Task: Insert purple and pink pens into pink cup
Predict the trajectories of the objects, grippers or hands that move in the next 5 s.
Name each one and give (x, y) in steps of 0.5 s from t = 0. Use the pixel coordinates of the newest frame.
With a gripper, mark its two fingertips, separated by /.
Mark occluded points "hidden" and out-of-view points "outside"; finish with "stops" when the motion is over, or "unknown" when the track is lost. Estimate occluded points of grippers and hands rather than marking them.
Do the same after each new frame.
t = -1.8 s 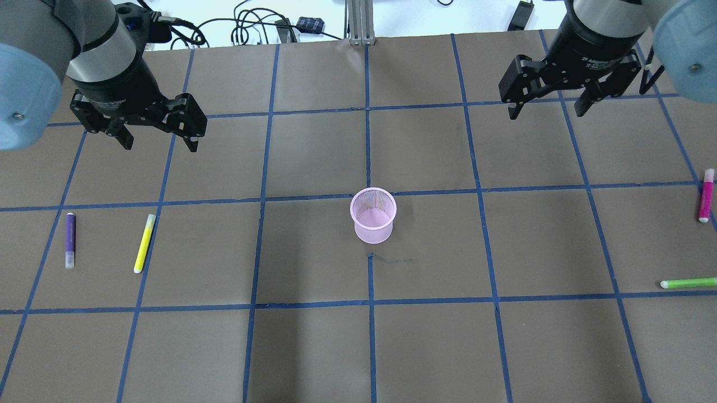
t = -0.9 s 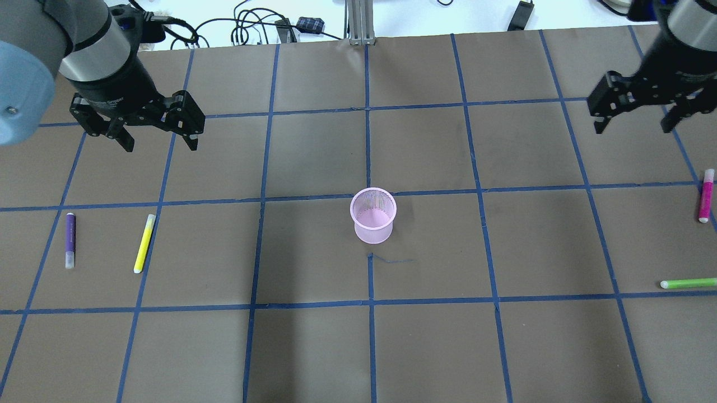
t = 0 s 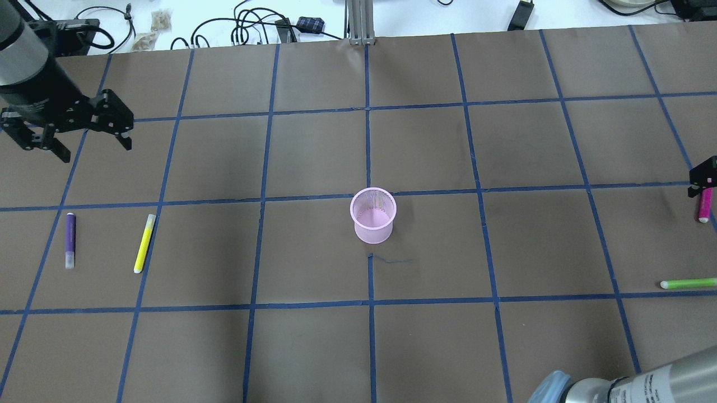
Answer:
pink pen: (707, 196) (707, 196) (707, 196) (707, 196) (707, 191) (667, 178) (562, 158) (452, 152) (381, 164) (356, 179) (354, 193)
purple pen: (71, 241) (71, 241) (71, 241) (71, 241) (71, 241) (71, 241) (71, 241) (71, 241) (71, 241) (72, 233) (75, 214)
robot's left gripper: (71, 159)/(127, 148) (22, 177)/(73, 162) (19, 199)/(65, 184) (27, 213)/(70, 197) (40, 221)/(79, 205) (52, 225)/(85, 212) (57, 227)/(86, 216) (62, 229)/(87, 219) (70, 229)/(82, 224) (68, 221)/(75, 219) (62, 204)/(69, 202)
robot's right gripper: (698, 192)/outside (699, 198)/outside (695, 204)/outside (698, 207)/outside (708, 212)/outside (688, 191)/(697, 194) (571, 162)/(579, 166) (433, 154)/(439, 161) (360, 165)/(365, 174) (343, 177)/(347, 186) (342, 194)/(346, 202)

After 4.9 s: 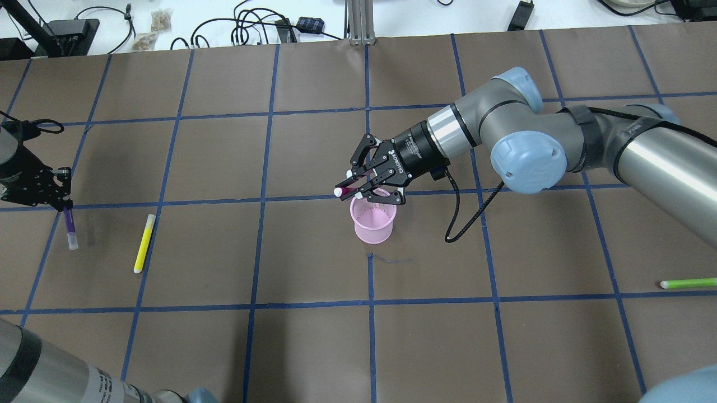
pink pen: (352, 190) (359, 201) (366, 212) (370, 217) (370, 217) (370, 217) (370, 217) hidden hidden hidden hidden
purple pen: (69, 222) (90, 191) (111, 161) (153, 139) (215, 129) (283, 141) (329, 149) hidden hidden hidden hidden
robot's left gripper: (64, 208)/(71, 206) (62, 181)/(70, 179) (87, 140)/(95, 138) (142, 112)/(149, 109) (206, 100)/(213, 97) (274, 107)/(281, 104) (327, 131)/(334, 128) (350, 152)/(356, 149) (360, 163)/(367, 160) (366, 173)/(374, 170) (360, 181)/(389, 169)
robot's right gripper: (341, 188)/(345, 197) (344, 201)/(348, 211) (374, 139)/(391, 175) (438, 99)/(475, 131) (493, 103)/(550, 117) (504, 96)/(565, 103) (515, 107)/(576, 105) (523, 106)/(584, 97) stops

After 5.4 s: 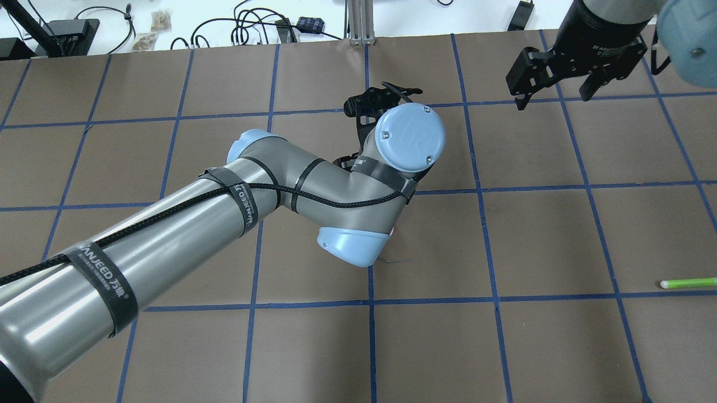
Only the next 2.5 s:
robot's left gripper: (350, 167)/(392, 155) (307, 144)/(352, 139) (256, 140)/(302, 138) (205, 153)/(254, 154) (156, 168)/(209, 165) (149, 176)/(204, 172)
robot's right gripper: (522, 105)/(582, 97) (508, 106)/(568, 106) stops

